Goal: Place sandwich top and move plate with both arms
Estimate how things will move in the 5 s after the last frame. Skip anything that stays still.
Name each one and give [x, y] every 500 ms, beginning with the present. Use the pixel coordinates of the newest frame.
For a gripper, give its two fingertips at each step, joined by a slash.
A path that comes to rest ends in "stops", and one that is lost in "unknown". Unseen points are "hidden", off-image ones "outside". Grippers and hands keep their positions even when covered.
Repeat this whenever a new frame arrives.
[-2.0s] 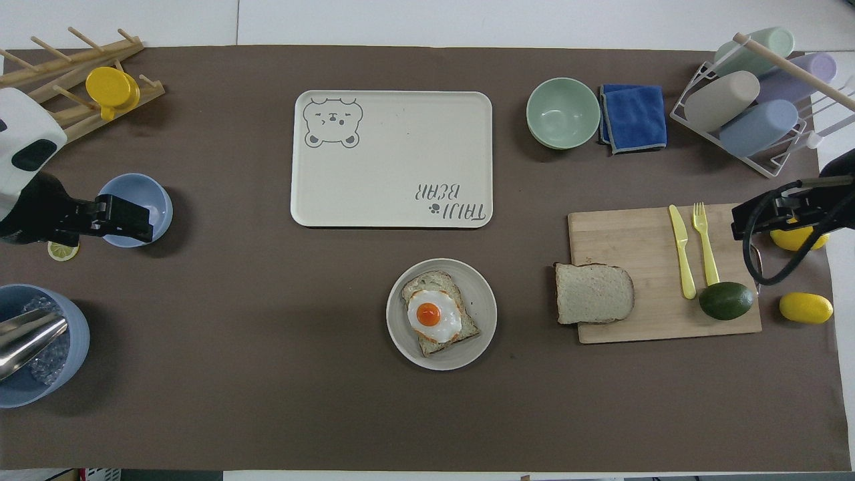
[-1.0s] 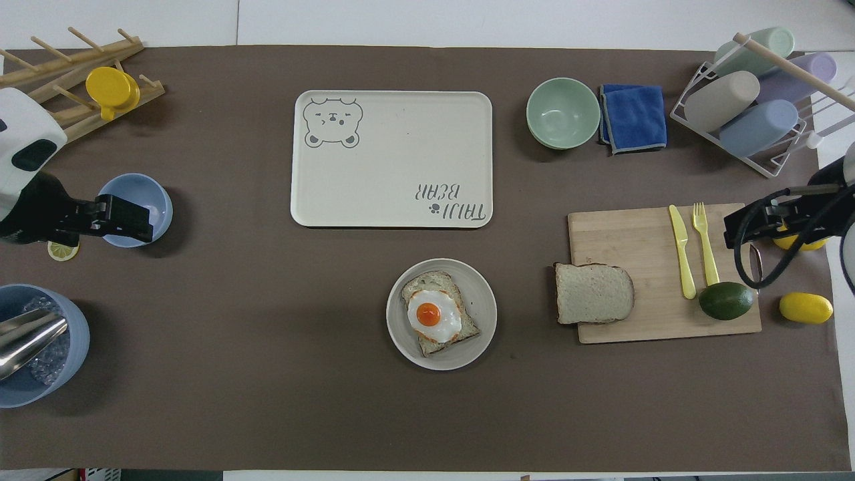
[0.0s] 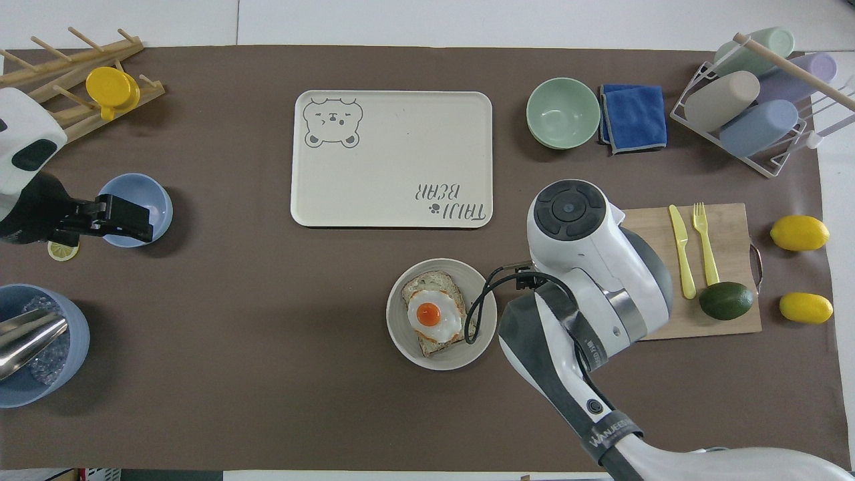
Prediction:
plain bread slice: hidden hidden hidden [593, 293] [596, 291] hidden [453, 315] [454, 315] hidden [454, 317] [454, 317]
robot's left gripper: [144, 231]/[73, 237] [144, 231]/[73, 237] [144, 231]/[73, 237] [144, 231]/[73, 237] [144, 231]/[73, 237] [144, 231]/[73, 237] [144, 231]/[73, 237] [144, 231]/[73, 237] [144, 231]/[73, 237] [144, 232]/[73, 237] [168, 243]/[99, 246]
robot's right gripper: [588, 277]/[536, 283] [583, 289]/[540, 295] [587, 289]/[547, 295] [593, 291]/[552, 299] [589, 294]/[563, 300] [567, 289]/[560, 291] [462, 319]/[457, 320] [448, 321]/[434, 324] [463, 287]/[412, 294] [607, 243]/[541, 242] [770, 238]/[690, 239]

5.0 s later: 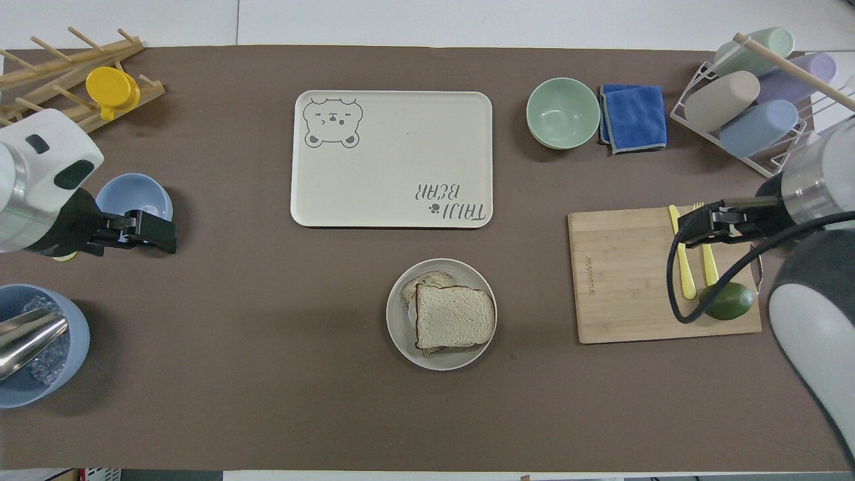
plain bread slice: [454, 317] [454, 317] [454, 317] [454, 317] [454, 317] [455, 311] [441, 269] [413, 200] [398, 158] stops
round white plate: [441, 314] [441, 314] [441, 314] [441, 314] [441, 314] [441, 309] [425, 272] [401, 205] [386, 165] stops
bread slice with fried egg: [438, 314] [438, 314] [438, 314] [438, 314] [438, 314] [438, 309] [424, 271] [399, 205] [384, 165] stops
robot's left gripper: [170, 243]/[101, 247] [317, 293]/[263, 294] [390, 301]/[343, 305] [394, 303]/[352, 306] [400, 307]/[363, 309] [396, 315]/[393, 315] [367, 263]/[365, 264] [331, 181]/[329, 181] [333, 166]/[331, 166] [338, 164]/[328, 168] [340, 157]/[297, 170]
robot's right gripper: [772, 238]/[693, 239] [811, 231]/[734, 236] [831, 231]/[755, 238] [838, 231]/[762, 238] [845, 233]/[768, 237] [839, 233]/[763, 236] stops

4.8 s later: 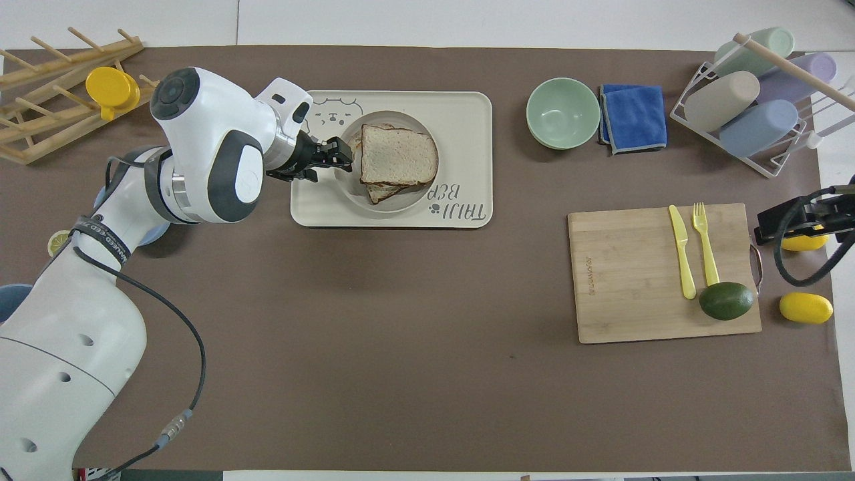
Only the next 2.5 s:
robot's left gripper: [345, 163]/[315, 173] [293, 158]/[245, 169] [191, 174]/[129, 183] [156, 246]/[87, 253] [158, 235]/[91, 239] [157, 225]/[89, 230]

